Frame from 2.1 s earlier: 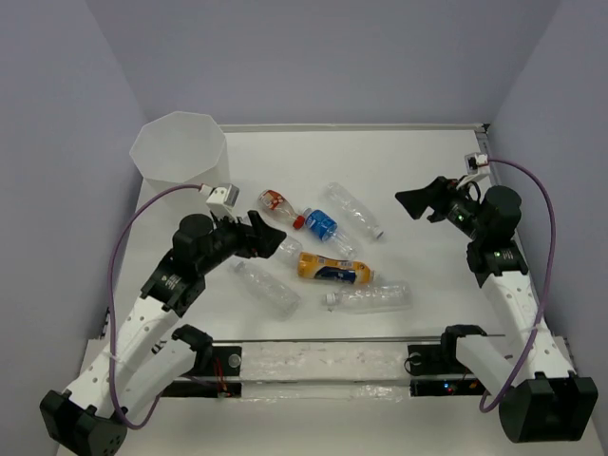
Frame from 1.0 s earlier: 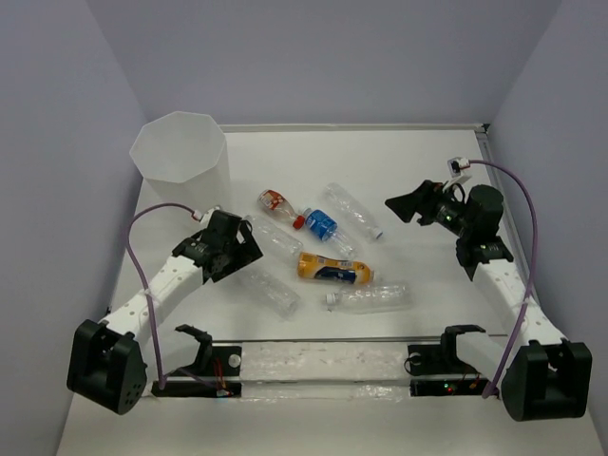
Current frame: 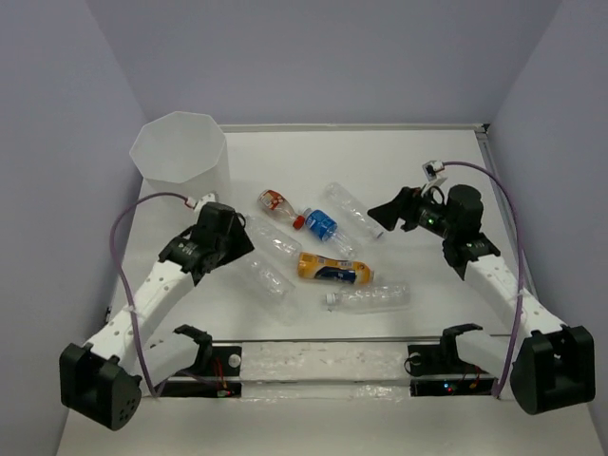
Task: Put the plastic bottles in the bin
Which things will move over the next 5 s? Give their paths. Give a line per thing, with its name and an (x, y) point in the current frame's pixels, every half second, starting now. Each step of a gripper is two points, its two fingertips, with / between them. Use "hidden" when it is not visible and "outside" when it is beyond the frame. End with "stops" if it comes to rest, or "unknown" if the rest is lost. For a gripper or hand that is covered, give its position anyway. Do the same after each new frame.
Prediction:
clear plastic bottle: (260, 272) (215, 150) hidden hidden hidden (190, 177) stops
clear plastic bottle: (352, 211) (352, 211) (352, 211) (352, 211) (352, 211) (354, 211) (352, 192) (314, 135) (245, 92) (207, 126) (182, 169)
robot's left gripper: (231, 253)/(250, 244) (156, 112)/(179, 96) (117, 98)/(139, 82) (124, 112)/(158, 91) (170, 136)/(208, 127) (234, 234)/(262, 238) (246, 240)/(272, 247) (232, 241)/(261, 239) (232, 269)/(257, 254) (240, 270)/(262, 254) (246, 258)/(267, 241)
robot's right gripper: (368, 211)/(384, 207) (359, 216)/(378, 210) (360, 214)/(380, 209) (360, 215)/(381, 210) (350, 206)/(374, 199) (329, 198)/(351, 186) (336, 190)/(347, 183) (288, 92)/(305, 84) (232, 45)/(246, 42) (205, 81)/(221, 76) (195, 124)/(219, 110)

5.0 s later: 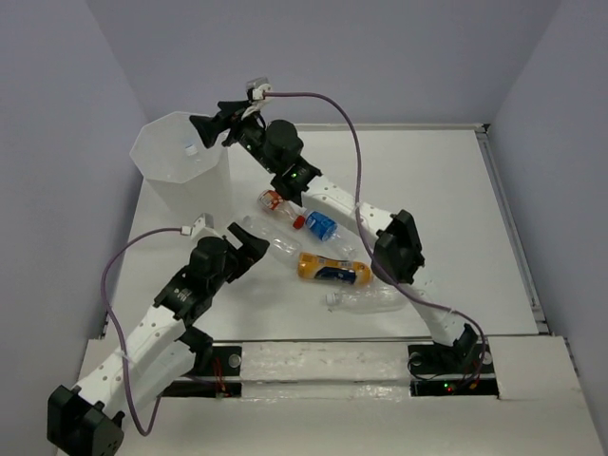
clear plastic bottle: (273, 237) (273, 237) (271, 239) (268, 235) (257, 197) (213, 139) (169, 122) hidden hidden (184, 167) (184, 167)
blue-label bottle: (331, 233) (331, 233) (331, 233) (331, 233) (331, 233) (331, 234) (334, 230) (339, 209) (311, 164) (240, 121) (189, 127)
robot's left gripper: (245, 259)/(266, 242) (244, 249)/(267, 231) (246, 234)/(268, 218) (247, 231)/(263, 219) (237, 198)/(254, 186) (168, 105)/(188, 86) (129, 117)/(152, 101) (123, 117)/(158, 94) (162, 155)/(196, 139) (211, 234)/(237, 222) (239, 265)/(260, 252)
robot's right gripper: (190, 116)/(216, 103) (285, 184)/(303, 169) (308, 236)/(323, 224) (308, 238)/(327, 223) (312, 223)/(333, 208) (312, 234)/(330, 218) (319, 229)/(333, 218) (327, 210)/(344, 198) (307, 167)/(324, 153) (222, 107)/(239, 91) (172, 127)/(189, 113)

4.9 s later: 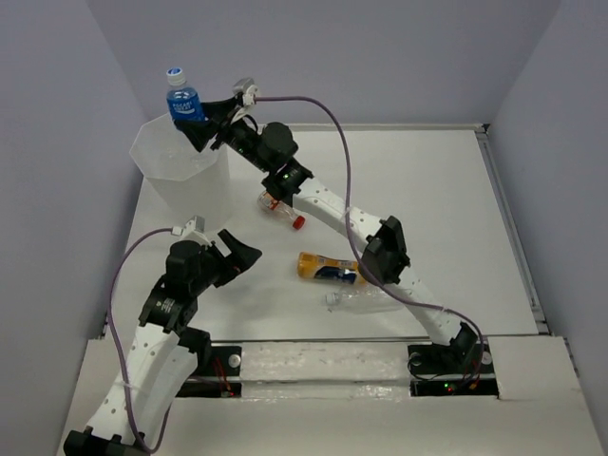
blue-label bottle: (189, 117) (190, 168) stops
orange bottle: (336, 270) (336, 270) (336, 270) (336, 270) (336, 271) (334, 254) (262, 145) (200, 98) (205, 148) (202, 156) (200, 159)
robot's left gripper: (238, 265)/(259, 251) (239, 261)/(259, 247) (262, 264)/(287, 255) (252, 248)/(280, 242) (212, 215)/(245, 214) (202, 221)/(237, 220) (199, 219)/(234, 219) (187, 222)/(221, 219) (188, 222)/(222, 220) (211, 218)/(244, 219) (304, 233)/(331, 246)
robot's right gripper: (176, 117)/(193, 102) (170, 134)/(195, 113) (284, 183)/(297, 170) (321, 253)/(339, 235) (305, 279)/(317, 256) (305, 258)/(312, 241) (239, 125)/(256, 106) (182, 85)/(197, 68) (184, 105)/(205, 87) (214, 121)/(235, 107) (391, 182)/(391, 182)

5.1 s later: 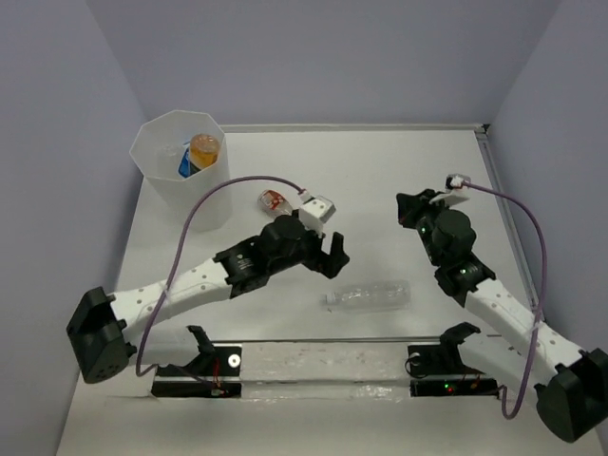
large clear plastic bottle: (369, 297) (368, 297) (368, 295) hidden (143, 93) (160, 130) (163, 146) (161, 154) stops
small red-capped bottle: (281, 209) (281, 209) (281, 209) (281, 209) (281, 209) (281, 209) (281, 209) (282, 210) (286, 208) (283, 154) (240, 106)
robot's left gripper: (320, 238)/(346, 255) (391, 269)/(406, 300) (388, 284)/(395, 303) (335, 185)/(356, 201) (116, 54)/(147, 41) (127, 82)/(148, 69) (137, 117)/(166, 101) (119, 115)/(148, 96) (144, 144)/(174, 134) (194, 200)/(227, 210) (215, 243)/(244, 239)
robot's right gripper: (400, 192)/(402, 193) (469, 207)/(485, 216) (454, 208)/(471, 216) (413, 203)/(432, 207) (345, 209)/(364, 207) (296, 199)/(316, 187) (270, 206)/(286, 190) (259, 206)/(274, 191) (269, 208)/(279, 199) (268, 138)/(283, 127) (226, 54)/(242, 47)

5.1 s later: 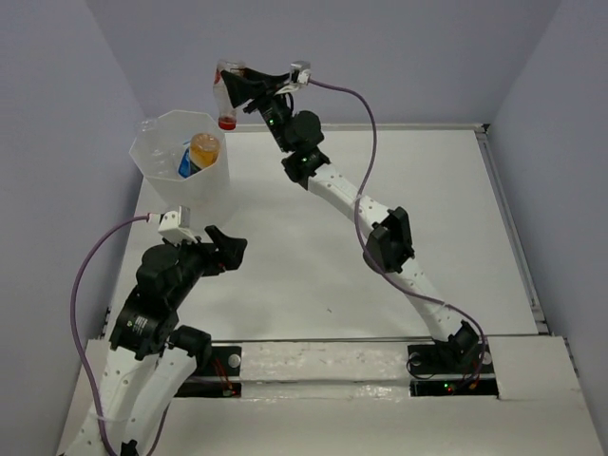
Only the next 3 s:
orange bottle: (200, 159) (197, 161) (192, 165) (184, 168) (186, 167) (194, 166) (194, 166)
small red-capped bottle: (228, 93) (220, 105) (209, 125) (202, 136) stops
robot's left gripper: (216, 244)/(245, 240) (214, 243)/(243, 238) (211, 242)/(240, 237) (206, 241)/(235, 234) (180, 207)/(212, 202) (179, 187)/(210, 188) (228, 195)/(252, 201)
robot's right gripper: (224, 69)/(240, 65) (224, 76)/(238, 75) (199, 108)/(214, 103) (184, 140)/(208, 124) (192, 125)/(213, 102) (295, 173)/(295, 173) (351, 227)/(376, 218)

